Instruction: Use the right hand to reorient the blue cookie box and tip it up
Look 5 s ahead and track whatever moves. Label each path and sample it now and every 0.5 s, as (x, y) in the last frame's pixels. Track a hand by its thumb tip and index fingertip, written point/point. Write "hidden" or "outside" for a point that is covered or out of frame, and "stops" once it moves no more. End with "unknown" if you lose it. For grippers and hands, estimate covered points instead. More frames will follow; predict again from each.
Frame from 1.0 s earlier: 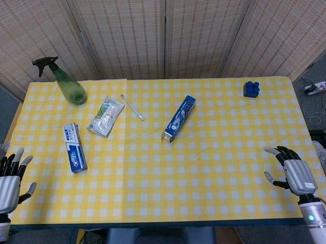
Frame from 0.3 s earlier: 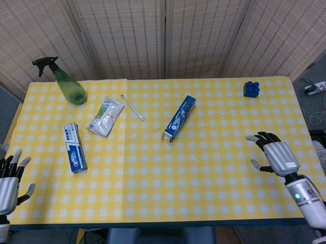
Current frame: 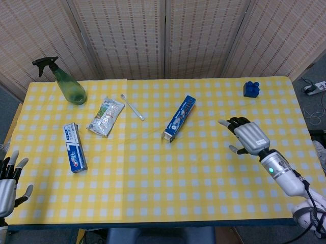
blue cookie box: (179, 118) (179, 118) (179, 118) (179, 118) (178, 124) (173, 143) (169, 142) (170, 141) (171, 143) (176, 149) (177, 149)
left robot hand: (32, 186)/(27, 159) (27, 188)/(21, 161) (19, 191)/(13, 164) (17, 191)/(9, 165) (19, 190)/(11, 164) (18, 190)/(11, 164) (18, 191)/(11, 164) (18, 192)/(11, 165) (19, 192)/(12, 166) (23, 191)/(16, 165) (23, 192)/(16, 166)
right robot hand: (230, 146)/(219, 121) (200, 134)/(181, 106) (187, 132)/(169, 108) (182, 130)/(168, 109) (181, 135)/(167, 117) (179, 155)/(158, 137) (179, 144)/(162, 124) (177, 136)/(162, 116) (184, 136)/(169, 118) (197, 146)/(180, 128) (203, 150)/(183, 126)

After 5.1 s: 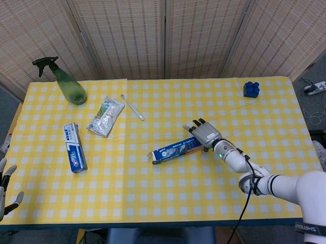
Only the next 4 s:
blue cookie box: (177, 149) (177, 149) (177, 146) (179, 131) (182, 117) (171, 137) (175, 156) (185, 159) (185, 157)
left robot hand: (22, 193)/(16, 166) (24, 193)/(17, 166) (25, 192)/(19, 165) (27, 190)/(22, 164) (28, 190)/(23, 163) (28, 190)/(23, 164) (28, 190)/(23, 163) (30, 189)/(25, 162) (32, 188)/(27, 161)
right robot hand: (204, 150)/(183, 126) (202, 151)/(188, 134) (201, 145)/(189, 130) (199, 130)/(187, 113) (195, 125)/(183, 106) (187, 143)/(176, 126) (192, 158)/(183, 141) (213, 158)/(202, 129) (232, 155)/(224, 125)

